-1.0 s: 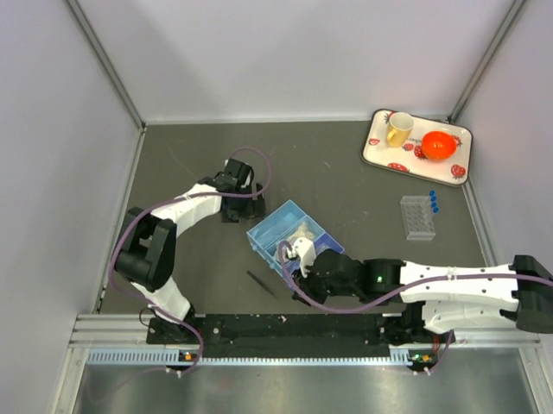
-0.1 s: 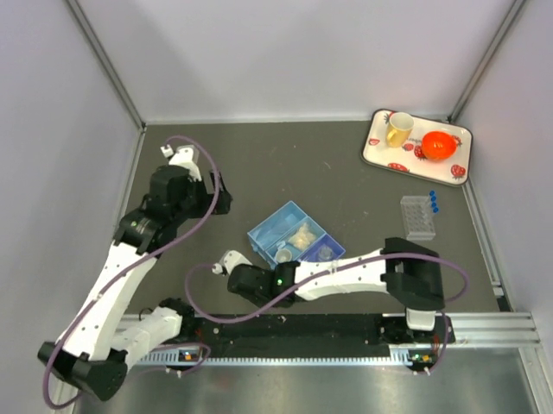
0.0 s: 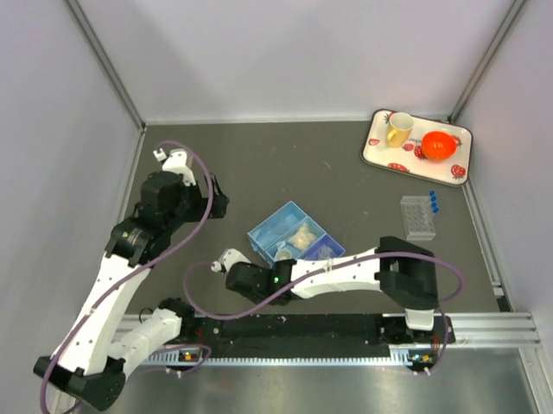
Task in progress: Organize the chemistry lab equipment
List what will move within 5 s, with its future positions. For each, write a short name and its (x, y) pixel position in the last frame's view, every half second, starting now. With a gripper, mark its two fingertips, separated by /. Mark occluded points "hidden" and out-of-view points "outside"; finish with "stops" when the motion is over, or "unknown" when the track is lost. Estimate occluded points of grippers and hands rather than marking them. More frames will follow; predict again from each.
robot's left gripper: (196, 201)/(226, 199) (191, 214)/(222, 216) (196, 218)/(226, 221) (196, 218)/(226, 221) (189, 210)/(220, 214) (184, 214)/(216, 218) (189, 219)/(220, 224) (189, 219)/(220, 225) (191, 220)/(221, 226) (193, 222)/(223, 228) (195, 224)/(224, 230)
robot's right gripper: (254, 293)/(258, 287) (258, 281)/(263, 276) (259, 284)/(261, 281) (258, 282)/(259, 281) (253, 265)/(254, 263) (285, 227)/(286, 226) (289, 205)/(290, 204) (277, 218)/(278, 216) (276, 220)/(276, 219) (280, 229)/(279, 228) (280, 230)/(279, 228)

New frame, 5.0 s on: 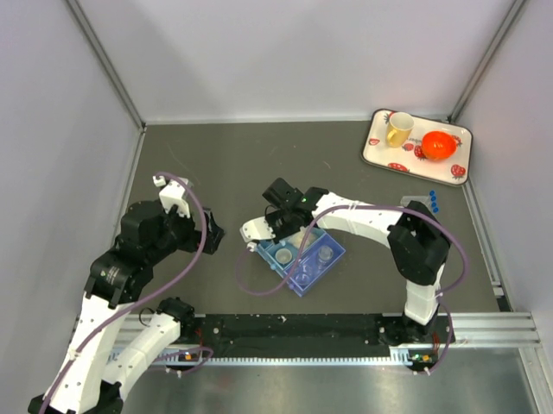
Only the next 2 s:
robot's left gripper: (195, 224)/(224, 230) (195, 224)/(225, 230) (195, 224)/(225, 230) (196, 220)/(226, 226) (207, 208)/(236, 214)
robot's right gripper: (280, 230)/(279, 228) (281, 230)/(279, 227) (279, 225)/(277, 222) (288, 195)/(287, 187) (334, 177)/(362, 149)

